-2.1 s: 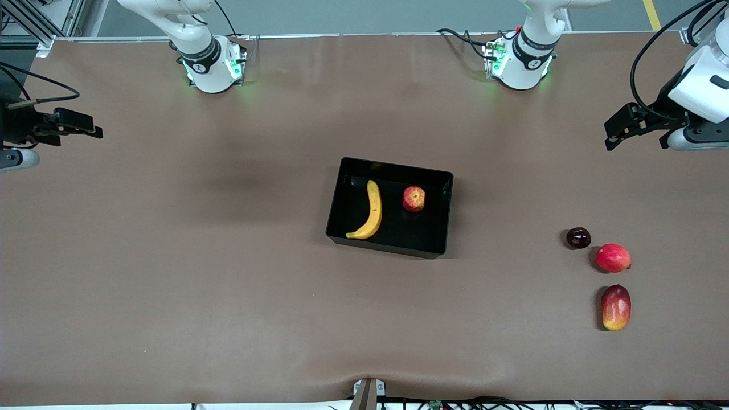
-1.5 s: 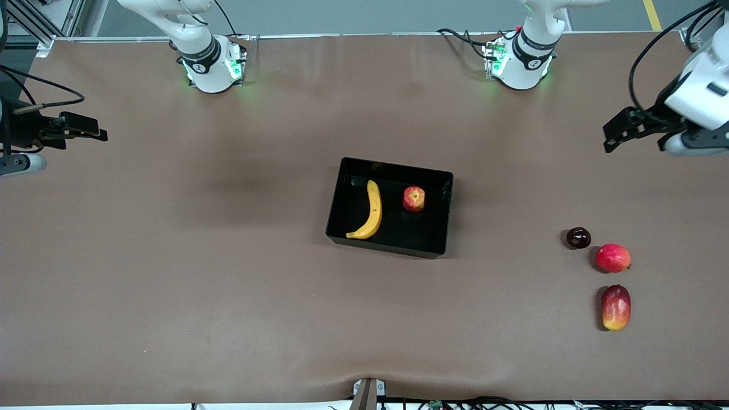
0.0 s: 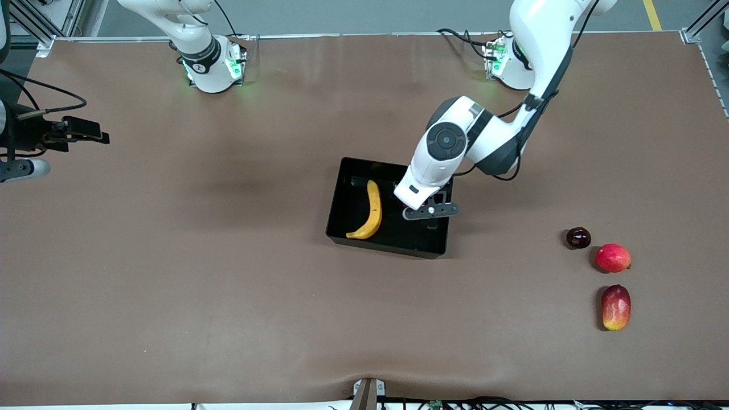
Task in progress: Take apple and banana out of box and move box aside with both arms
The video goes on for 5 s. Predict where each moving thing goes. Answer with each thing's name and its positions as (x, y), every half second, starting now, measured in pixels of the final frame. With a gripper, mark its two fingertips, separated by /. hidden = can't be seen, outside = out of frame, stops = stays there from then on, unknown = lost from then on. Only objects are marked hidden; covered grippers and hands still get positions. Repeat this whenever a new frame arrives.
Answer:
red apple: hidden hidden hidden (439, 215) (483, 236) (529, 257) (541, 264) (543, 266) stops
robot's left gripper: (399, 198)/(430, 195) (399, 201)/(428, 198) (402, 203)/(422, 201) (409, 212)/(432, 211) (484, 243)/(510, 241) (532, 264)/(555, 263) (538, 268)/(560, 268) (534, 270)/(558, 271) (525, 271)/(561, 274) (436, 230)/(471, 234) (374, 209)/(406, 212)

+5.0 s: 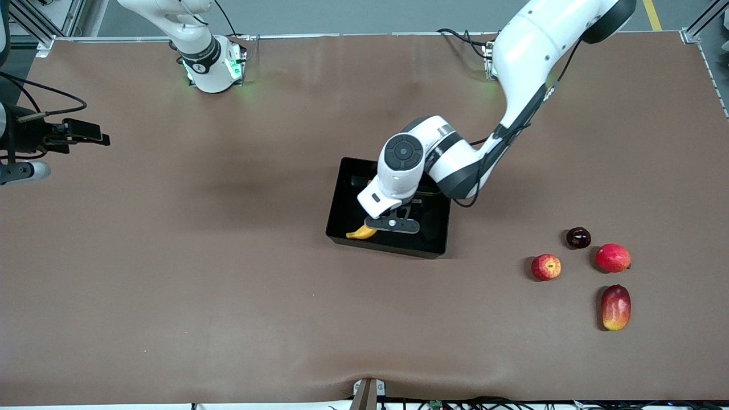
yellow banana: (370, 213) (370, 213) (368, 213) (375, 217) (423, 237) (471, 257) (526, 281) (574, 310) (571, 309) (567, 303) (569, 297)
black box: (391, 207) (391, 207) (391, 207) (391, 207) (391, 208) (391, 209) (391, 210) (391, 210) (391, 210) (384, 213) (349, 215)
robot's left gripper: (374, 209)/(406, 212) (360, 213)/(389, 214) (356, 212)/(384, 213) (361, 215)/(372, 215) (366, 212)/(378, 213) (443, 249)/(457, 250) (528, 282)/(542, 286) (571, 314)/(585, 317) (566, 311)/(578, 314) (560, 303)/(572, 306) (567, 299)/(579, 302)
robot's right gripper: (70, 148)/(108, 141) (71, 149)/(108, 141) (74, 149)/(112, 141) (81, 168)/(117, 162) (102, 175)/(135, 169) (161, 173)/(193, 172) (223, 191)/(255, 194) (280, 202)/(311, 207) (314, 202)/(335, 206) (328, 204)/(330, 205) (309, 203)/(311, 203)

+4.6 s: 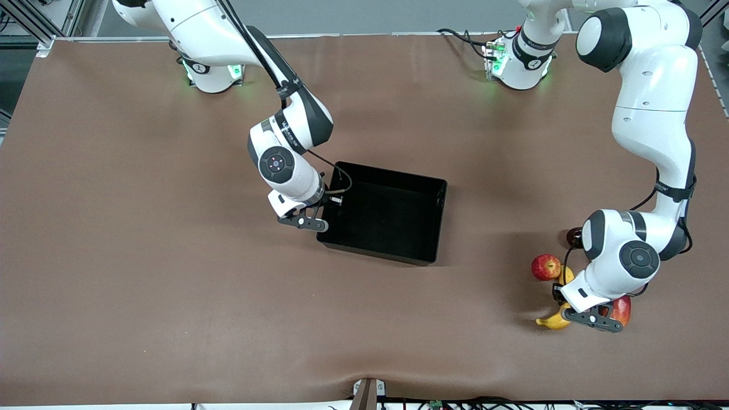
yellow banana: (566, 302) (570, 296) (572, 291) stops
black box: (383, 213) (345, 215) (295, 214) (227, 210) (178, 214) (165, 211) stops
robot's left gripper: (560, 303)/(573, 306) (567, 298)/(579, 301) (568, 291)/(579, 295) (567, 288)/(579, 292) (562, 281)/(594, 288) (568, 283)/(599, 291) (585, 279)/(622, 287) (602, 269)/(643, 276) (626, 246)/(671, 247) (627, 214)/(677, 214) (603, 173)/(653, 169)
robot's right gripper: (328, 205)/(330, 205) (302, 202)/(304, 203) (237, 201)/(239, 202) (170, 205)/(172, 205) (114, 213)/(116, 213) (110, 214)/(114, 214) (90, 204)/(112, 199) (41, 210)/(74, 199) (47, 187)/(75, 169) (32, 150)/(66, 130) (36, 126)/(78, 109)

